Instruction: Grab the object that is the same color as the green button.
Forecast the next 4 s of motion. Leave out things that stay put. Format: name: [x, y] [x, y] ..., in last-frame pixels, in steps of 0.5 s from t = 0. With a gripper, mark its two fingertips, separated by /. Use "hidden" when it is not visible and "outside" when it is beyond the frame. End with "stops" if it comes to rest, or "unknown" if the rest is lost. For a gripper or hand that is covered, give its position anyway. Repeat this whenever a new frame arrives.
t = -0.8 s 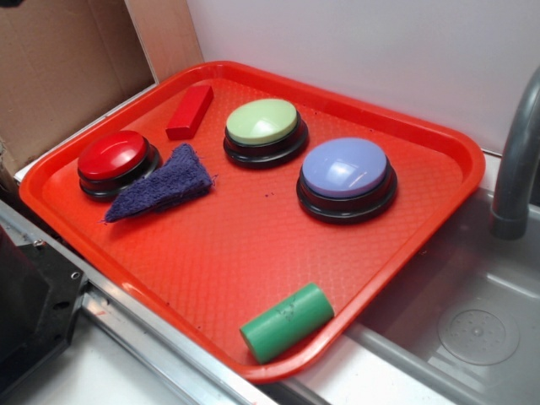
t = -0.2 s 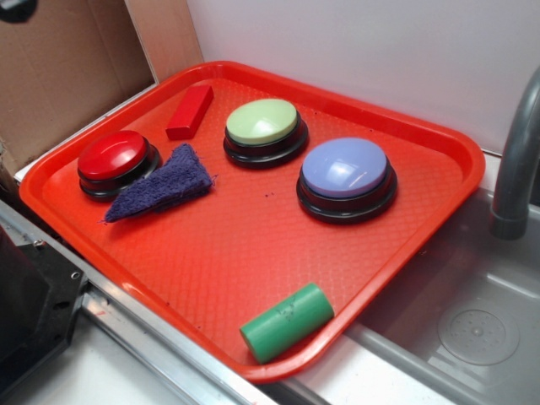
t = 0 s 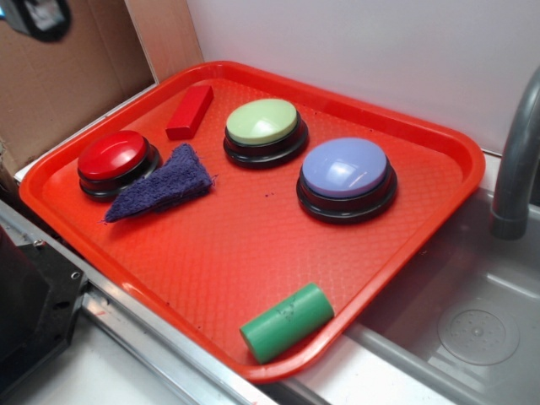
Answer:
green cylinder: [287, 323] [287, 323] [287, 323] [287, 323] [285, 319] [283, 313] [281, 307] [265, 270] [218, 206]
robot's right gripper: [19, 24]/[59, 40] [105, 107]/[154, 130] [182, 205]/[233, 235] [231, 284]/[277, 333] [248, 303]/[295, 356] [263, 306]/[312, 355] [270, 293]/[305, 320] [265, 279]/[301, 304] [208, 197]/[241, 217]

